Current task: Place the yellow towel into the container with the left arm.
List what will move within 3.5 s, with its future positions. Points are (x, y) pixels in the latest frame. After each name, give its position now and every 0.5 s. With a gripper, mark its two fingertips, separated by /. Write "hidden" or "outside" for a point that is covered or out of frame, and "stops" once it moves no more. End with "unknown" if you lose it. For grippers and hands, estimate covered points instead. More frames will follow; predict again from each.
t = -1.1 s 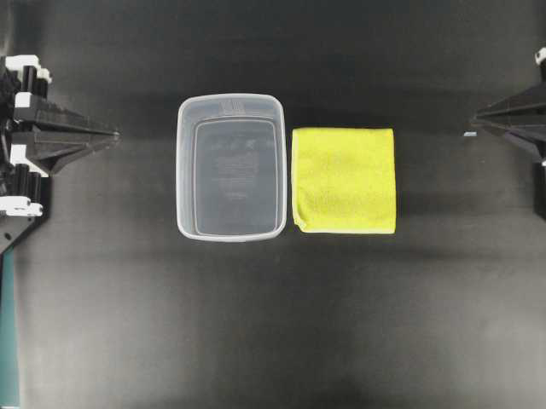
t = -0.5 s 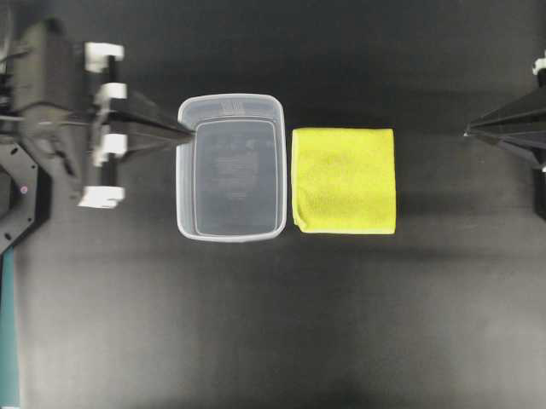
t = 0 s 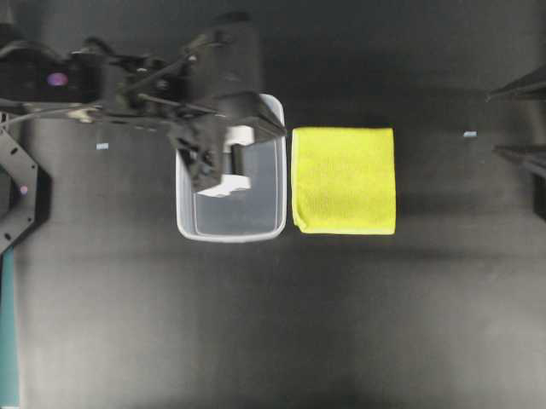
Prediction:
yellow towel: (344, 181) (344, 181) (344, 181) (343, 181) (340, 178) (312, 161) (225, 157) (229, 158)
left gripper: (287, 130)/(286, 134) (347, 122)/(341, 154) (349, 136)/(344, 176) (343, 148)/(341, 180) (338, 163)/(337, 171) (312, 141)/(311, 148) (225, 140)/(224, 147) (225, 143)/(224, 150)
right gripper: (487, 97)/(493, 150) (506, 90)/(510, 146) (508, 91)/(512, 146) (509, 91)/(513, 145) (517, 89)/(521, 143) stops

